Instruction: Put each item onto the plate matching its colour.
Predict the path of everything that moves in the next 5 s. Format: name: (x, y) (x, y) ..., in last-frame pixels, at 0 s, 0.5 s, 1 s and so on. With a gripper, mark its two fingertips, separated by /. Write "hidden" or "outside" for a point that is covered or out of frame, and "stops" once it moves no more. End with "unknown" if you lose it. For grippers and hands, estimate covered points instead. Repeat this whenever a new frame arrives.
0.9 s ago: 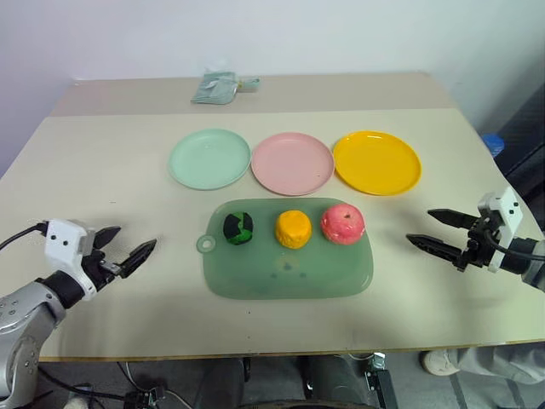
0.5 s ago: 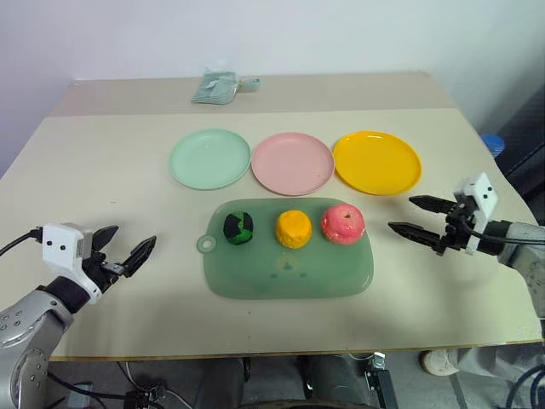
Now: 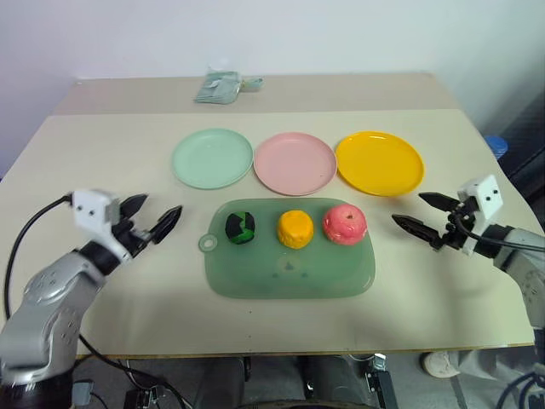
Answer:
green and black ball: (238, 228) (238, 224) (240, 214) (205, 158) (196, 148) (196, 151) (197, 154) (197, 154) (197, 154) (191, 155) (190, 155)
yellow round cake: (294, 229) (294, 229) (294, 229) (294, 229) (293, 229) (291, 230) (290, 230) (310, 198) (330, 166) (353, 153) (365, 161)
left gripper: (148, 194)/(182, 205) (212, 205)/(231, 232) (234, 206)/(249, 226) (203, 150)/(217, 166) (201, 166)/(216, 187) (209, 202)/(226, 231) (212, 233)/(231, 267) (218, 230)/(237, 265) (223, 227)/(243, 263) (227, 226)/(248, 262) (228, 226)/(249, 261)
right gripper: (418, 194)/(392, 215) (388, 219)/(368, 251) (376, 225)/(357, 259) (373, 220)/(354, 254) (351, 214)/(331, 246) (324, 209)/(304, 239) (302, 207)/(281, 235) (321, 180)/(299, 203) (340, 154)/(318, 171) (359, 140)/(338, 154) (364, 165)/(343, 190)

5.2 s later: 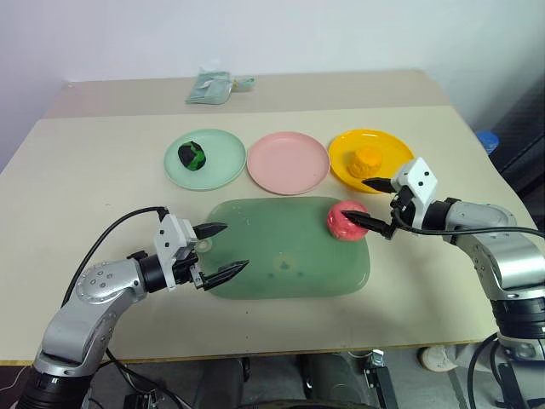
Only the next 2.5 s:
pink apple: (348, 220) (348, 216) (346, 217) (332, 199) (291, 163) (289, 162)
left gripper: (228, 225)/(250, 261) (227, 227)/(248, 262) (226, 226)/(247, 261) (211, 221)/(235, 253) (170, 211)/(203, 236) (134, 217)/(171, 238)
right gripper: (361, 181)/(341, 211) (359, 180)/(340, 204) (353, 197)/(334, 225) (338, 182)/(318, 206) (312, 154)/(291, 173) (388, 189)/(368, 213)

